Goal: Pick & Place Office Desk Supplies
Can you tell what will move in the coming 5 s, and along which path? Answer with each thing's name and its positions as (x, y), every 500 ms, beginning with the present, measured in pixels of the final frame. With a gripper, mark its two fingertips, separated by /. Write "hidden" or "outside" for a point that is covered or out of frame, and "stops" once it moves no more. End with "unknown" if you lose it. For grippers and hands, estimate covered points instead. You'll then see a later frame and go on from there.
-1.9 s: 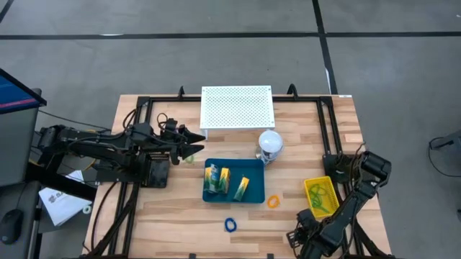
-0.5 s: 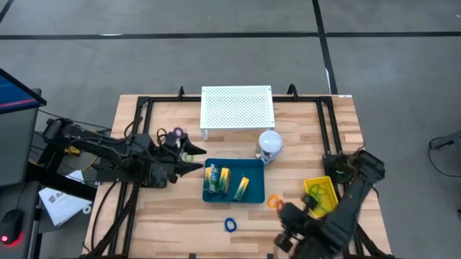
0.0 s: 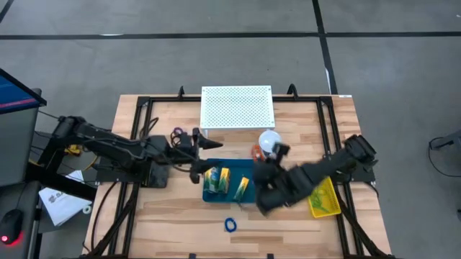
red-orange ring: (257, 153) (234, 137) (232, 138) (230, 139) (226, 141) (221, 148) (197, 166) (164, 176) hidden hidden hidden
robot's left gripper: (223, 145)/(223, 160) (225, 138)/(227, 149) (225, 136)/(227, 148) (226, 140)/(226, 144) (226, 143)/(226, 143) (226, 141)/(226, 141) (195, 168)/(195, 168) (153, 175)/(153, 175) (153, 176)/(153, 176) (152, 175)/(154, 176) (148, 172)/(158, 178)
robot's right gripper: (258, 159)/(258, 159) (236, 143)/(236, 143) (227, 144)/(227, 144) (227, 146)/(227, 146) (227, 149)/(227, 146) (241, 156)/(243, 151) (266, 173)/(269, 169) (289, 183)/(292, 180) (294, 187)/(297, 183) stops

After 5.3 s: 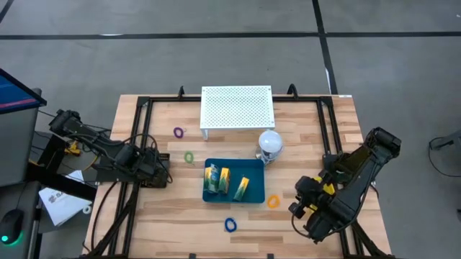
yellow-orange ring: (273, 201) (273, 201) hidden hidden hidden hidden (276, 199) (281, 196) (280, 193) (279, 191) (277, 184)
robot's left gripper: (148, 172)/(158, 178) (151, 173)/(160, 178) (155, 174)/(164, 179) (156, 173)/(165, 178) (157, 173)/(166, 178) (158, 174)/(167, 179) (163, 178)/(171, 184) (176, 184)/(179, 188) (177, 183)/(180, 188) (204, 179)/(202, 189) (252, 164)/(250, 175)
robot's right gripper: (295, 186)/(298, 183) (287, 200)/(293, 196) (275, 195)/(283, 192) (274, 200)/(282, 195) (273, 200)/(280, 196) (276, 197)/(277, 197) (280, 197)/(280, 197) (286, 190)/(286, 190) (282, 188)/(282, 188) (282, 189)/(282, 189) (278, 181)/(278, 181)

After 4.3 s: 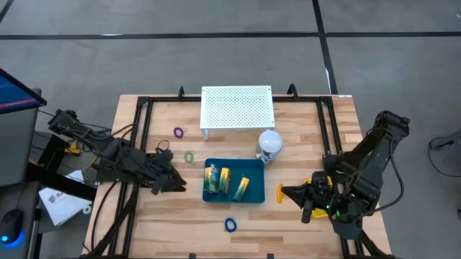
yellow-orange ring: (279, 194) (278, 187) (276, 181) (270, 175) (266, 172) (265, 171) (264, 170) (264, 170) (263, 168) (261, 164) (236, 165)
robot's left gripper: (186, 184)/(186, 190) (233, 164)/(233, 174) (266, 162)/(264, 173) (271, 163)/(269, 174) (271, 164)/(268, 175) (271, 166)/(269, 174) (269, 171)/(269, 172) (269, 171)/(269, 171) (269, 171)/(269, 171) (269, 170)/(269, 170) (256, 170)/(256, 170)
robot's right gripper: (282, 188)/(282, 188) (280, 186)/(280, 186) (279, 176)/(279, 176) (274, 169)/(274, 169) (269, 166)/(269, 166) (268, 165)/(268, 165) (267, 166)/(267, 166) (267, 166)/(267, 166) (266, 167)/(269, 162) stops

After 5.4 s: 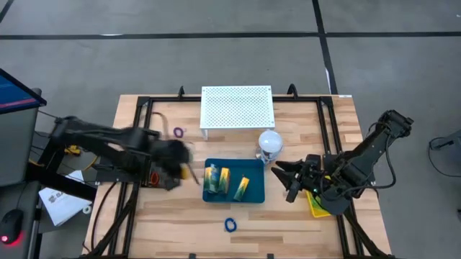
yellow-orange ring: (184, 172) hidden hidden (159, 173) stops
robot's left gripper: (188, 178)/(188, 178) (146, 171)/(146, 171) (148, 172)/(148, 172) (148, 171)/(150, 172) (148, 168)/(153, 174) (175, 169)/(178, 174) (179, 102)/(184, 103) (172, 117)/(176, 119) (178, 121)/(178, 128) (181, 125)/(181, 132) (184, 125)/(185, 131)

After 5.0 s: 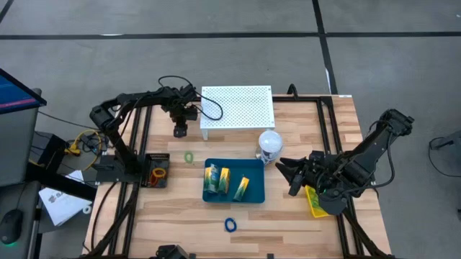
purple ring: hidden hidden hidden hidden (165, 145) (157, 159) (155, 162) (155, 163) (156, 163) hidden hidden
robot's left gripper: (184, 125)/(185, 131) (183, 128)/(183, 134) (184, 129)/(185, 132) (183, 130)/(183, 130) (162, 141)/(162, 141) (156, 150)/(156, 150) (157, 157)/(157, 157) (158, 158)/(158, 158) (157, 158)/(158, 159) (157, 157)/(162, 160) (177, 169)/(177, 174)

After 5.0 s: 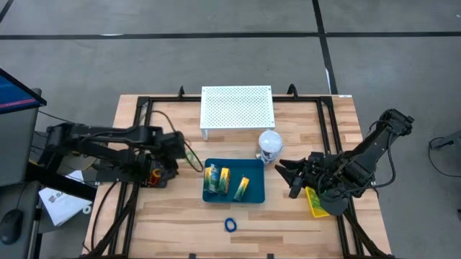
green ring: (189, 157) hidden hidden hidden hidden hidden (156, 165) (150, 170) (151, 171) (152, 171) hidden
robot's left gripper: (177, 169)/(177, 174) (191, 160)/(189, 166) (194, 160)/(191, 165) (191, 161)/(189, 165) (194, 160)/(194, 160) (184, 154)/(184, 154) (162, 157)/(162, 157) (155, 163)/(155, 163) (156, 163)/(157, 164) (160, 165)/(163, 168) (178, 188)/(177, 192)

